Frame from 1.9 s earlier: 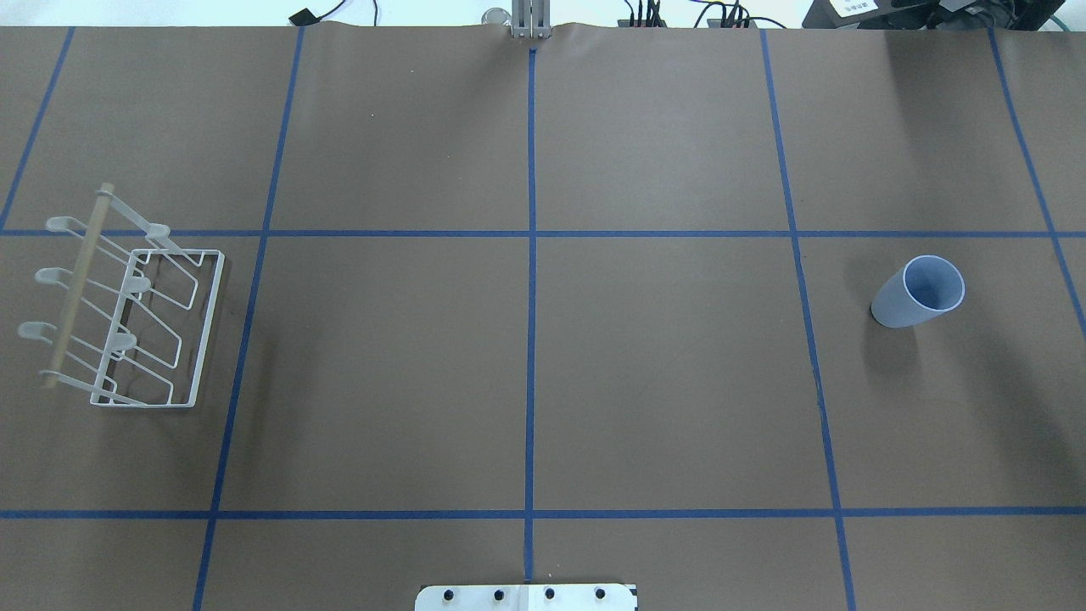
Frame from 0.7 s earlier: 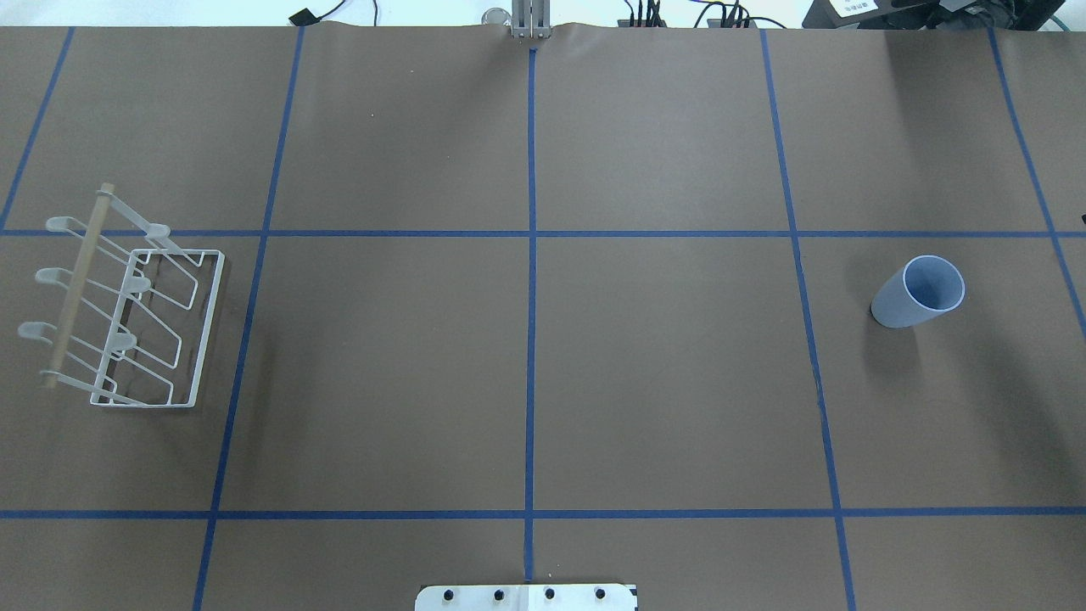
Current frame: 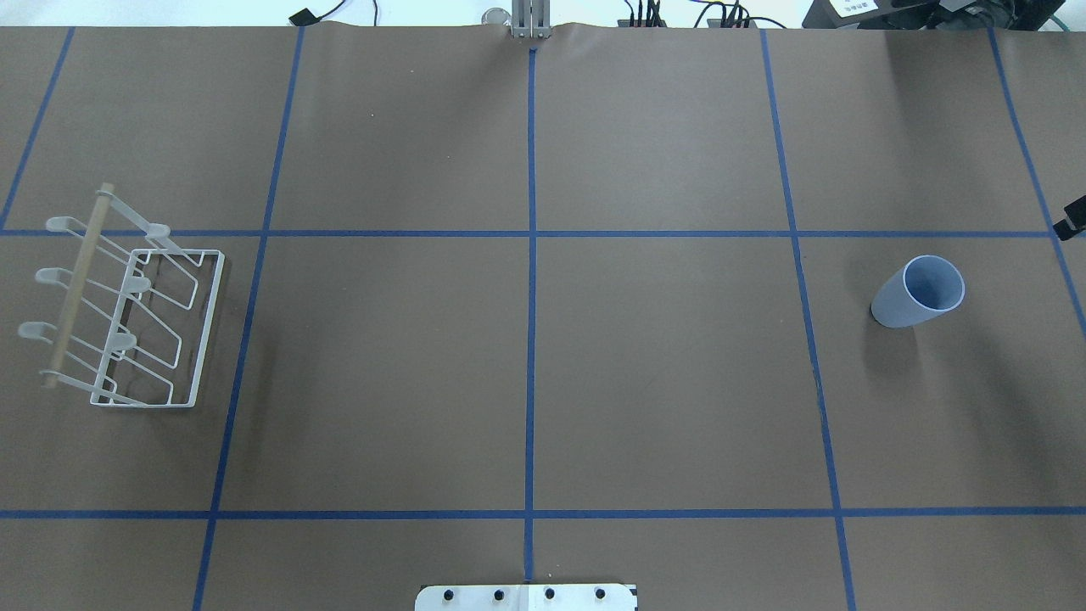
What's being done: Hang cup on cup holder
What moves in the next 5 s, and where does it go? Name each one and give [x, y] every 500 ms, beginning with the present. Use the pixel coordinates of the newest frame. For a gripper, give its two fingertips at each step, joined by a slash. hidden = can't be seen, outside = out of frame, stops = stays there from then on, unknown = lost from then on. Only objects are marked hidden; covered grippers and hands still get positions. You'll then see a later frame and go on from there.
light blue cup: [918, 292] [918, 292] [918, 292] [918, 292] [918, 292] [918, 291] [922, 280] [925, 268] [907, 249] [873, 225] [839, 206]
robot's left gripper: outside outside outside outside outside outside outside outside outside outside [25, 175]/[85, 156]
robot's right gripper: [1053, 236]/outside [1035, 237]/outside [974, 246]/[1032, 231] [938, 270]/[994, 253] [923, 287]/[978, 268] [920, 298]/[975, 278] [923, 300]/[972, 284] [939, 276]/[944, 274] [958, 246]/[961, 245] [910, 231]/[912, 232] [875, 208]/[877, 209]

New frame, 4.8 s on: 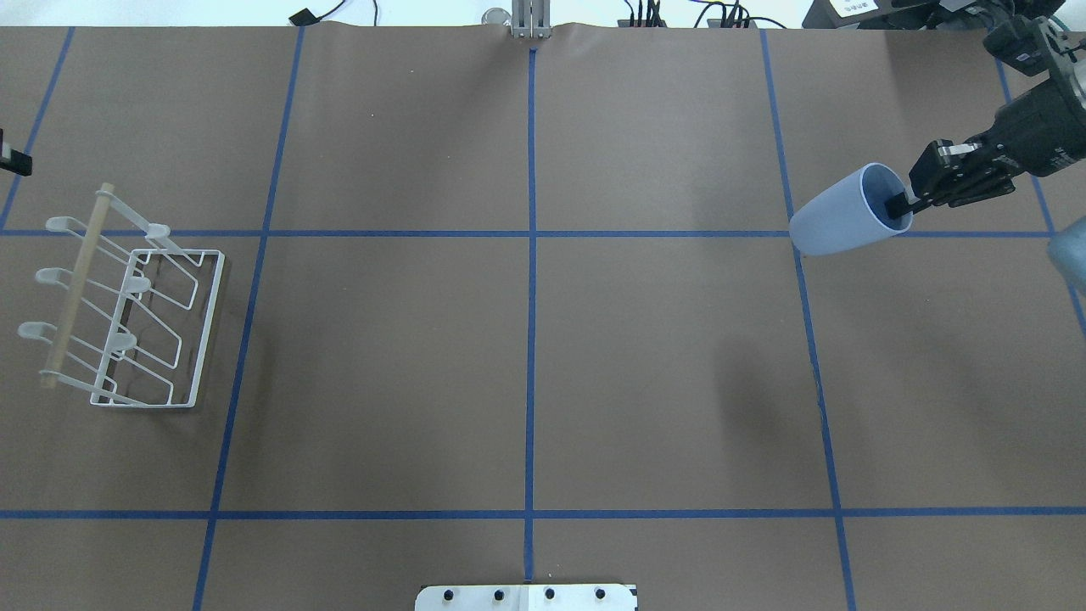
light blue cup: [852, 210] [819, 198] [754, 187] [671, 176] [589, 166] [527, 181] [515, 178] [509, 175] [504, 172] [493, 202] [486, 225]
robot's left gripper: outside/[28, 168] [138, 170]/[195, 141] [277, 182]/[330, 148] [301, 179]/[353, 143] [308, 176]/[360, 139] [359, 184]/[396, 135] [409, 181]/[418, 105] [435, 186]/[420, 95] [458, 233]/[433, 141] [464, 233]/[432, 138] [460, 238]/[425, 143]
robot's right gripper: [886, 216]/[888, 216] [851, 203]/[853, 204] [838, 209]/[840, 210] [784, 189]/[787, 191] [631, 185]/[634, 187] [565, 211]/[567, 214] [555, 214]/[556, 218] [555, 216]/[556, 220] [548, 214]/[549, 219] [534, 256]/[534, 260] [533, 267]/[533, 272]

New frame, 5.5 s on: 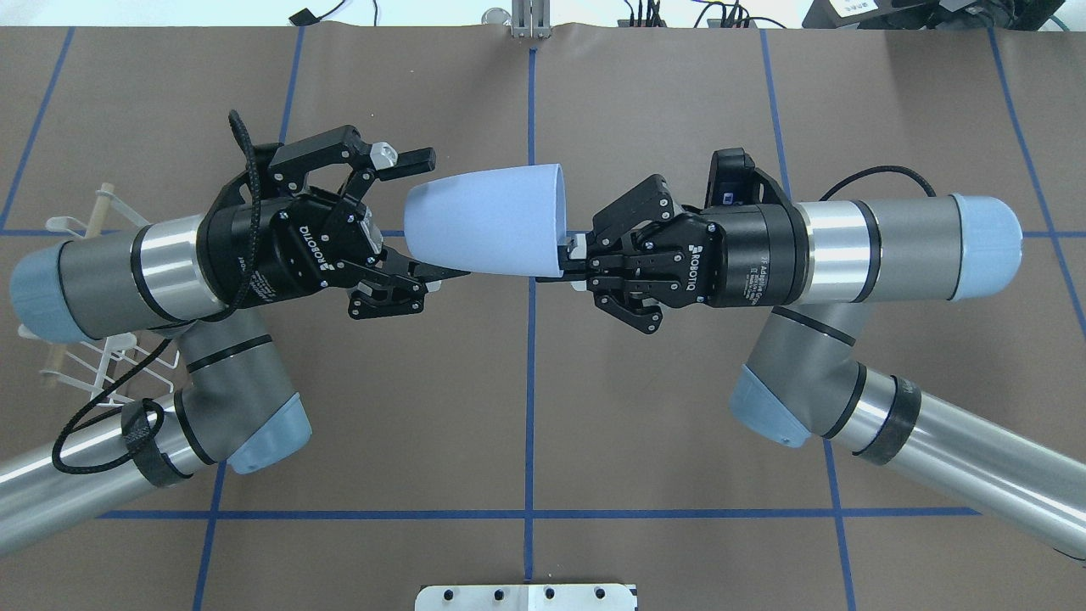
light blue cup: [489, 221] [494, 222] [495, 220] [485, 203] [447, 142] [359, 64] [237, 46] [155, 72] [123, 130] [117, 179] [135, 201]
robot's left gripper: [467, 256]/[432, 162] [470, 257]/[435, 163] [473, 248]/[448, 176] [465, 242]/[440, 173] [436, 163]/[423, 105] [331, 85]/[341, 35] [192, 38]/[222, 1] [88, 77]/[142, 60] [60, 143]/[122, 135] [82, 166]/[142, 159] [97, 184]/[156, 178]
robot's right gripper: [534, 263]/[535, 267] [538, 264]/[538, 269] [539, 249]/[540, 275] [612, 174]/[606, 270] [717, 188]/[714, 246] [828, 145]/[835, 177] [915, 159]/[945, 165] [989, 152]/[1033, 142] [1024, 167]/[1071, 151] [1039, 149]/outside [1045, 148]/outside

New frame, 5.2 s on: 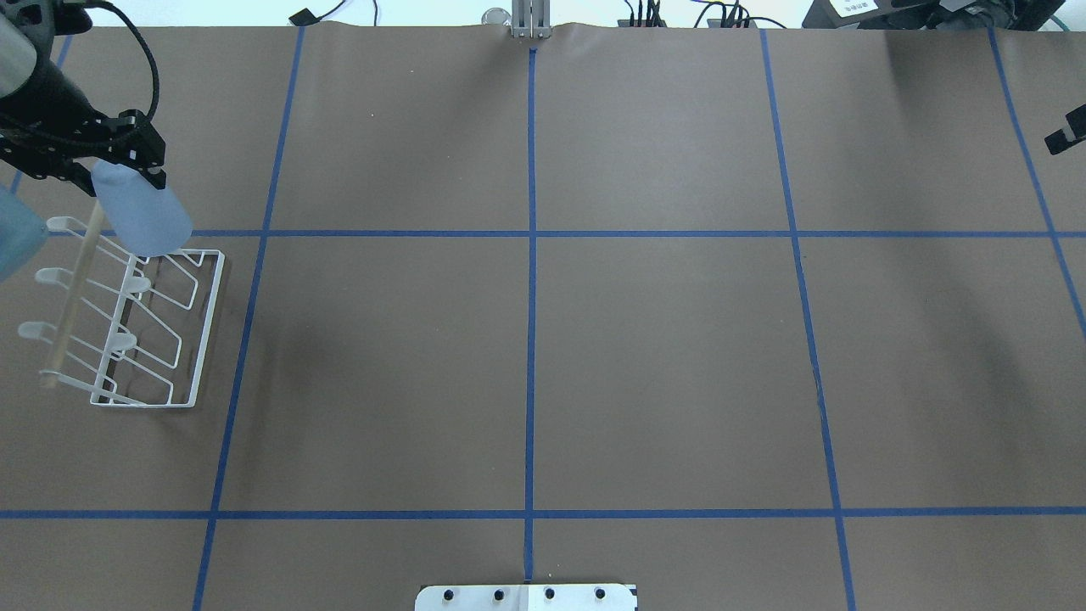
light blue cup: [143, 210] [146, 218] [149, 225] [153, 232] [177, 245] stops
robot's left gripper: [102, 189]/[160, 184] [118, 190]/[172, 185] [119, 197]/[173, 192] [117, 211]/[172, 207] [112, 206]/[183, 199] [51, 185]/[125, 185] outside outside outside outside outside
robot's right gripper: [1045, 149]/outside [1045, 150]/outside [1043, 147]/outside [1040, 142]/outside [1040, 140]/outside [1040, 130]/outside [1066, 124]/outside [1084, 140]/outside outside outside outside

